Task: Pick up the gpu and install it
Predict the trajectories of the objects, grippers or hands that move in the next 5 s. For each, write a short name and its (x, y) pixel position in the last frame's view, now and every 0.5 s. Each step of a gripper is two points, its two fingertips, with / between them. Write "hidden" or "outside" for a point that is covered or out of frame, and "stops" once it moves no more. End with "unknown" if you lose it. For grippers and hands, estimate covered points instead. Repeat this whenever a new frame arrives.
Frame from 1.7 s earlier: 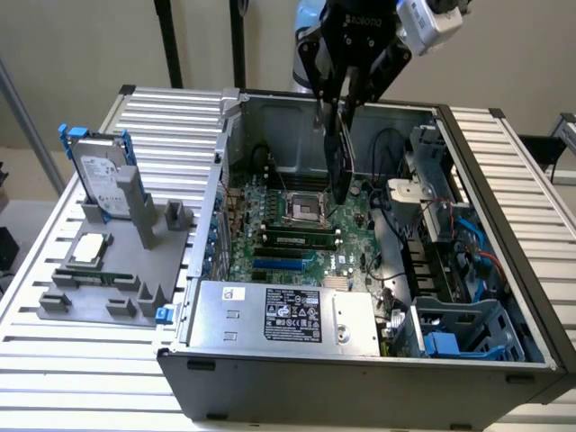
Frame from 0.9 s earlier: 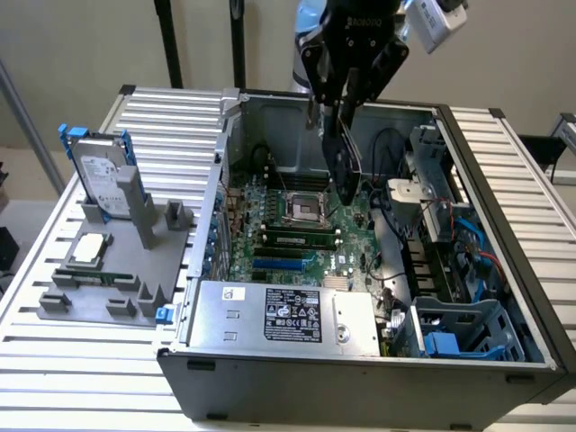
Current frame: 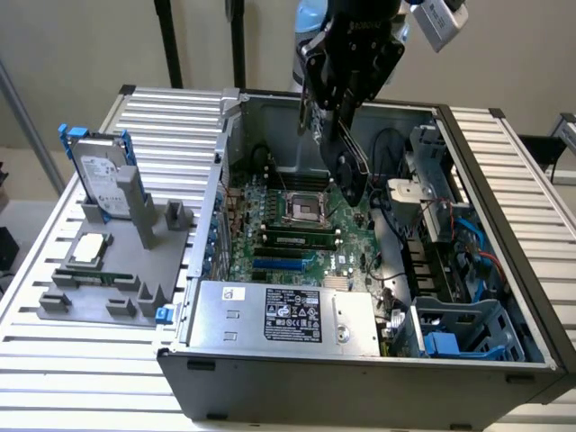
graphics card with black cooler: (336, 148) (335, 148) (334, 149) (334, 149) (333, 150) (332, 151) (331, 152) (330, 154) stops

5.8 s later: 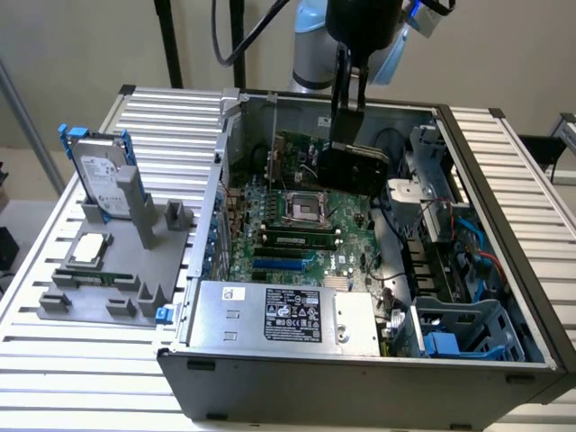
graphics card with black cooler: (329, 163) (325, 170) (319, 176) (310, 183) (301, 190) (292, 197) (285, 203) (285, 209) (284, 215) (283, 220) (281, 224)
black two-finger gripper: (339, 148)/(341, 140) (336, 156)/(338, 149) (329, 164)/(331, 157) (318, 172)/(320, 165) (307, 180)/(308, 173) (296, 188)/(297, 181) (288, 196)/(289, 189) (288, 203)/(289, 196) (288, 209)/(289, 202) (288, 215)/(289, 208) (287, 219)/(287, 212)

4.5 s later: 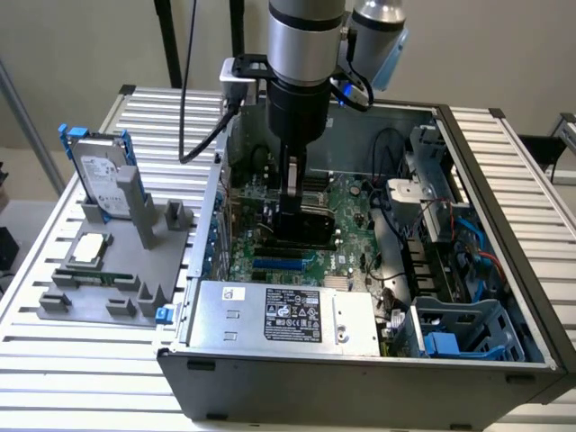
graphics card with black cooler: (283, 220) (281, 224) (279, 227) (276, 230) (274, 233) (273, 235) (273, 237) (273, 239) stops
black two-finger gripper: (288, 215)/(289, 208) (287, 219)/(287, 212) (285, 222)/(286, 215) (284, 226)/(285, 219) (282, 230)/(283, 223) (282, 233)/(282, 226) (281, 236)/(282, 228) (281, 238)/(282, 231) stops

